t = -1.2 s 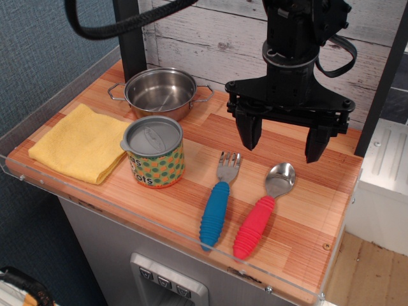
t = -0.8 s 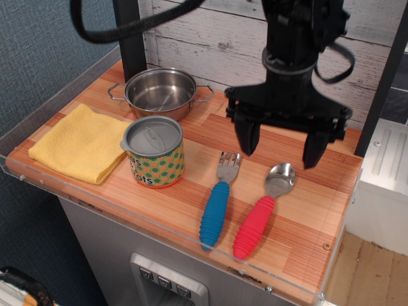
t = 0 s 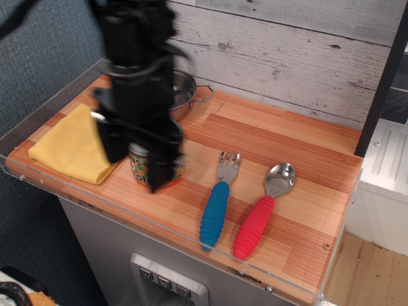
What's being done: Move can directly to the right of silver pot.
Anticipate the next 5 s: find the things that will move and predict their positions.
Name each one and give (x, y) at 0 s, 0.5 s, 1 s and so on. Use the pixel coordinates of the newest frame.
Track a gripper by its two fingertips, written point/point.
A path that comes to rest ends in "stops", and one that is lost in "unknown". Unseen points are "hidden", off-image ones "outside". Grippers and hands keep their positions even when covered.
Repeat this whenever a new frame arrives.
peas and carrots can: (155, 152) (155, 152) (155, 152) (167, 140) (181, 129) (197, 124) (211, 120) (226, 116) (245, 111) (257, 109) (261, 109)
black robot gripper: (115, 162)/(155, 191) (109, 155)/(142, 183) (103, 148)/(129, 176) (121, 137)/(147, 162) (138, 126)/(164, 150) (155, 121)/(181, 145) (169, 115)/(195, 140) (186, 109)/(211, 134) (206, 103)/(232, 127) (212, 99)/(240, 122) (207, 98)/(238, 121)

